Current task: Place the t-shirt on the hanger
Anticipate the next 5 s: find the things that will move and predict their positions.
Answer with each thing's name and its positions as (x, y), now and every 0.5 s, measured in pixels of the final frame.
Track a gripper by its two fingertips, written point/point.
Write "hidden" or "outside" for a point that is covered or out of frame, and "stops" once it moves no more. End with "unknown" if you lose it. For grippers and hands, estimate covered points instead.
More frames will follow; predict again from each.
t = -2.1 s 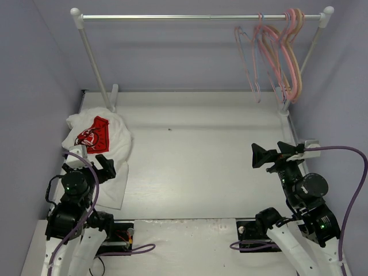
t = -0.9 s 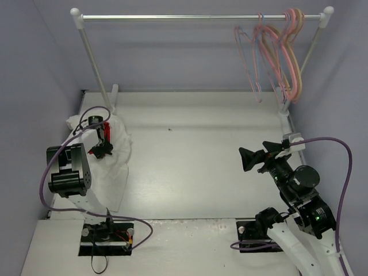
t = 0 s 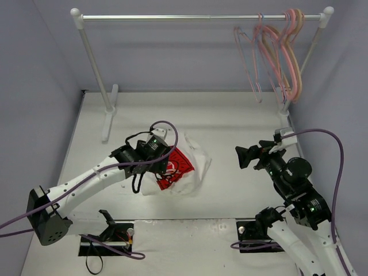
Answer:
white t-shirt with red print: (174, 164) (173, 165) (171, 165) (170, 165) (169, 165) (170, 160) (172, 136) (175, 132) (177, 147) (178, 151) (178, 151)
robot's left gripper: (147, 162)/(161, 166) (137, 173)/(150, 171) (150, 176)/(151, 176) (138, 158)/(151, 157) (161, 137)/(172, 140) (166, 145)/(166, 145) (147, 89)/(147, 89) (133, 156)/(145, 157) (127, 130)/(142, 130) (124, 144)/(138, 144) (123, 144)/(138, 143)
robot's right gripper: (236, 146)/(257, 140) (212, 146)/(224, 142) (193, 168)/(203, 163) (210, 157)/(218, 156) (203, 164)/(212, 164) (207, 163)/(207, 163) (199, 94)/(199, 94) (205, 157)/(213, 151) (212, 108)/(227, 102) (246, 72)/(253, 70) (248, 65)/(253, 64)

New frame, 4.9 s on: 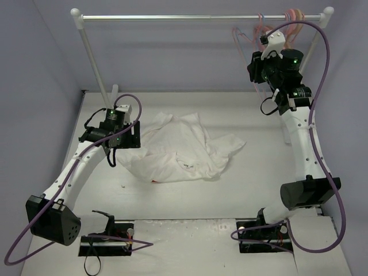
robot's right gripper: (249, 66)/(253, 65) (249, 59)/(257, 57) (255, 59)/(261, 59) (254, 60)/(259, 59) (252, 62)/(257, 61) (251, 62)/(257, 61) (251, 59)/(260, 58) (244, 53)/(251, 52) (244, 59)/(251, 58) (244, 62)/(251, 61) (243, 65)/(247, 65)

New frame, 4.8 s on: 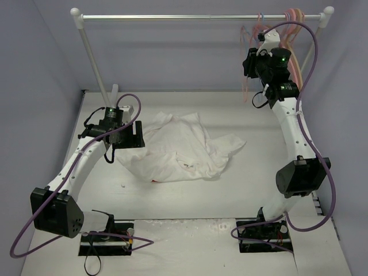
thin pink wire hanger: (247, 57) (248, 57) (243, 50) (232, 78) (231, 118) (241, 137) (246, 143) (241, 143) stops
robot's left gripper: (129, 146)/(143, 145) (129, 146)/(143, 145) (129, 146)/(143, 145) (132, 148)/(145, 148) (151, 160)/(162, 162) (166, 162)/(175, 163) (171, 161)/(176, 161) (167, 155)/(167, 155) (157, 149)/(166, 152) (159, 149)/(169, 150) (162, 151)/(166, 151)
robot's right gripper: (245, 63)/(249, 63) (246, 62)/(247, 62) (241, 56)/(241, 56) (234, 69)/(235, 69) (231, 128)/(231, 128) (244, 137)/(244, 137) (247, 144)/(248, 144) (241, 146)/(242, 146) (238, 144)/(238, 144) (240, 145)/(240, 144) (241, 146)/(241, 145)

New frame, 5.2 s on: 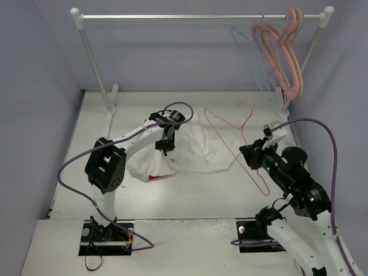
white t-shirt with red print: (177, 148) (177, 148) (177, 148) (176, 147) (175, 145) (174, 144) (173, 145) (171, 145) (171, 145) (170, 144) (166, 142)
thin pink wire hanger: (239, 144) (240, 144) (239, 145) (232, 148) (213, 153) (203, 155) (195, 158) (199, 157) (195, 159) (191, 154) (192, 140)
robot's left gripper: (163, 151)/(166, 151) (164, 151)/(167, 151) (163, 151)/(164, 151) (163, 146)/(163, 146) (160, 137)/(160, 137) (159, 139)/(159, 139) (158, 142)/(158, 142) (151, 144)/(152, 144) (154, 141)/(155, 141) (159, 140)/(159, 140) (162, 118)/(162, 118)
robot's right gripper: (240, 147)/(240, 146) (240, 146)/(241, 146) (240, 147)/(240, 147) (234, 149)/(234, 149) (217, 155)/(217, 155) (208, 159)/(208, 159) (199, 163)/(199, 162) (205, 161)/(205, 161) (198, 164)/(198, 164) (190, 162)/(190, 162) (199, 134)/(199, 134)

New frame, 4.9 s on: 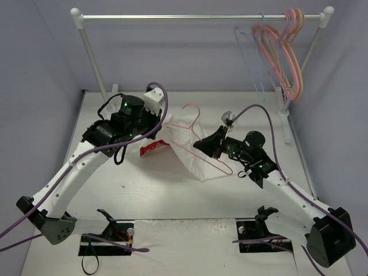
white t-shirt with red print: (166, 141) (169, 148) (171, 153) (170, 149) (171, 143) (174, 148) (175, 150) (174, 151) (172, 153) stops
thin pink wire hanger: (191, 141) (194, 138) (194, 144) (191, 136) (191, 125) (194, 136) (190, 140) (188, 142) (186, 144) stops
robot's left gripper: (160, 127)/(161, 127) (164, 117)/(164, 117) (172, 142)/(172, 142) (181, 148)/(181, 148) (179, 146)/(179, 146) (175, 142)/(175, 142) (185, 146)/(185, 146) (171, 135)/(184, 146) (154, 122)/(168, 136) (157, 124)/(167, 139) (168, 133)/(171, 141)
robot's right gripper: (195, 144)/(195, 144) (201, 127)/(201, 127) (197, 149)/(198, 149) (191, 147)/(192, 146) (198, 124)/(198, 123) (198, 145)/(198, 144) (193, 145)/(193, 144) (192, 144)/(192, 144) (191, 147)/(191, 147) stops

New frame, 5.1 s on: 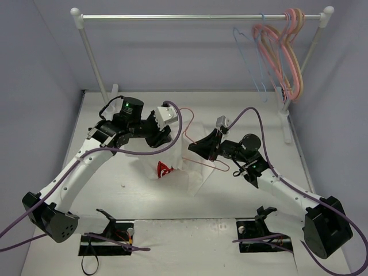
white t-shirt with red print: (170, 154) (164, 158) (161, 157) (160, 156) (160, 156) (160, 156) (160, 156) (160, 156) (161, 157) stops
thin pink wire hanger: (183, 145) (176, 147) (159, 135) (152, 129) (150, 127) (151, 128) (151, 128) (152, 129) (155, 130) (158, 133) (159, 134)
robot's left gripper: (168, 134)/(171, 140) (165, 146)/(165, 146) (150, 139)/(150, 139) (145, 134)/(145, 134) (143, 133)/(143, 133) (143, 133)/(144, 134) (144, 133)/(144, 134) (144, 134)/(145, 134) (143, 134)/(144, 134) (147, 139)/(147, 139) (146, 139)/(146, 139)
robot's right gripper: (189, 147)/(190, 147) (187, 142)/(191, 134) (198, 124)/(205, 119) (176, 153)/(181, 150) (175, 153)/(181, 151) (169, 153)/(176, 150) (170, 158)/(176, 156) (175, 157)/(175, 157) (193, 135)/(193, 135) (203, 128)/(203, 128) (208, 123)/(208, 123)

